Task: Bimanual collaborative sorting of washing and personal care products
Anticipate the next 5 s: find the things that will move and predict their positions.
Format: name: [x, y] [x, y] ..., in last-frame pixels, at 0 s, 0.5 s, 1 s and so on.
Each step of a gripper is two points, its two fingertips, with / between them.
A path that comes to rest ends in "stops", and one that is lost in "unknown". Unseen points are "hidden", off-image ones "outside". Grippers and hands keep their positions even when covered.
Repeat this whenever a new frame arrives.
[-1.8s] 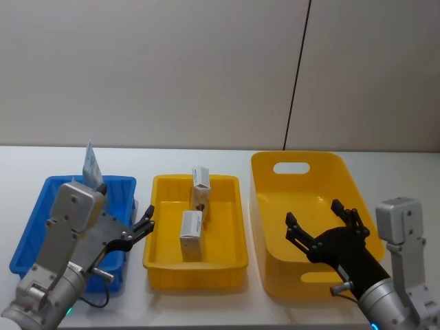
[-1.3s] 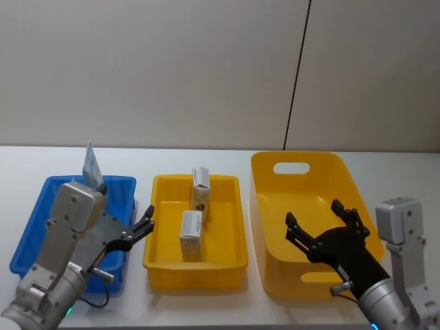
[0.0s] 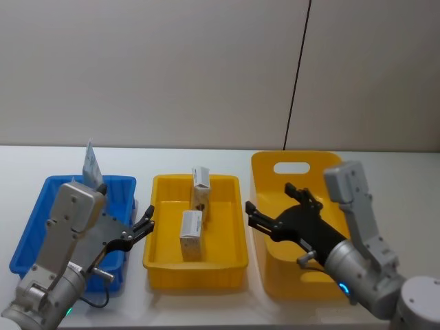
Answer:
white soap box: [192, 236] [192, 236] [192, 236] [192, 236] [192, 236] [192, 236] [194, 235] [197, 233] [205, 208] [213, 177] [246, 139]
shallow yellow tray: [196, 230] [196, 230] [196, 230] [196, 230] [196, 230] [196, 230] [199, 230] [207, 227] stops
robot's right gripper: [246, 204]/[284, 186] [226, 197]/[264, 182] [204, 195]/[243, 185] [190, 204]/[230, 197] [182, 216]/[221, 209] [176, 226]/[214, 220] [181, 229]/[204, 226] [192, 231]/[201, 230] [204, 217]/[206, 216] [216, 176]/[217, 176] [248, 127]/[250, 127]

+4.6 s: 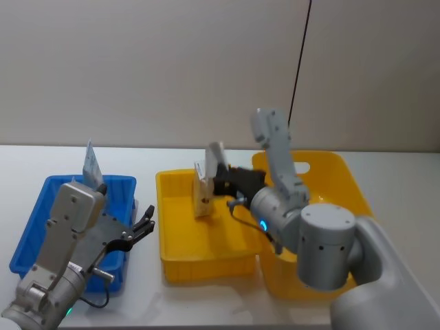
white soap box: [215, 171] [254, 131] [297, 127] [319, 209] [305, 255] [300, 261] stops
robot's left gripper: [107, 187]/[151, 209] [106, 187]/[151, 209] [106, 187]/[151, 209] [106, 187]/[151, 209] [106, 187]/[151, 209] [106, 187]/[151, 209] [106, 187]/[151, 209] [106, 187]/[150, 209] [88, 178]/[134, 196] [61, 184]/[109, 195] [52, 204]/[99, 210]
robot's right gripper: [220, 164]/[222, 164] [257, 122]/[259, 122] [304, 122]/[305, 122] [331, 147]/[341, 147] [332, 158]/[364, 158] [326, 158]/[374, 157] stops

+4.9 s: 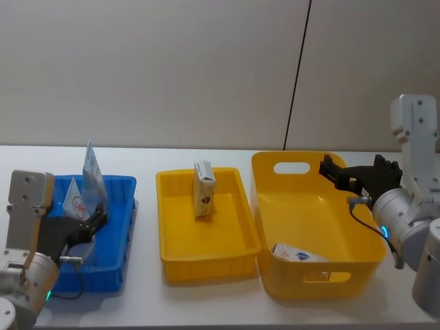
blue and white cleanser tube: [78, 225] [79, 225] [87, 224] [87, 215] [92, 193] [109, 169] [126, 146] [165, 137] [199, 133] [210, 132] [213, 132]
robot's left gripper: [53, 202]/[100, 207] [56, 213]/[101, 215] [73, 216]/[100, 217] [74, 210]/[95, 211] [75, 171]/[94, 174] [84, 139]/[100, 143] [116, 124]/[129, 129] [167, 118]/[179, 124] [202, 114]/[213, 121] [212, 113]/[223, 120] [215, 113]/[226, 120]
robot's right gripper: [327, 157]/[375, 156] [327, 157]/[375, 156] [327, 157]/[375, 156] [327, 157]/[375, 156] [327, 157]/[375, 156] [327, 157]/[375, 156] [327, 157]/[375, 156] [327, 157]/[375, 156] [325, 158]/[373, 156] [315, 164]/[363, 157] [298, 168]/[344, 153]

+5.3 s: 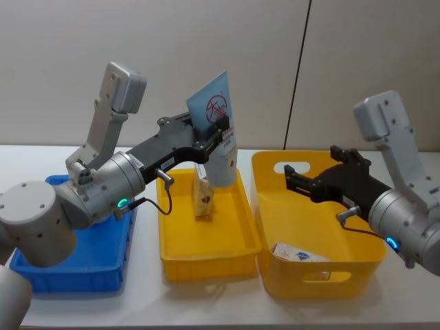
blue and white cleanser tube: [214, 131] [215, 131] [215, 131] [215, 131] [215, 131] [215, 132] [212, 131] [214, 128] [241, 122] [285, 120] [304, 200]
robot's left gripper: [215, 113]/[226, 120] [216, 113]/[227, 120] [216, 113]/[227, 120] [216, 113]/[227, 120] [216, 113]/[227, 120] [216, 113]/[227, 120] [213, 110]/[232, 122] [205, 105]/[240, 128] stops
robot's right gripper: [286, 169]/[330, 149] [266, 173]/[307, 146] [251, 176]/[288, 146] [240, 176]/[274, 145] [227, 172]/[257, 141] [217, 162]/[241, 136] [212, 153]/[223, 141] [215, 146]/[218, 142] [240, 139]/[243, 136] [284, 136]/[288, 134] [313, 144]/[334, 136]

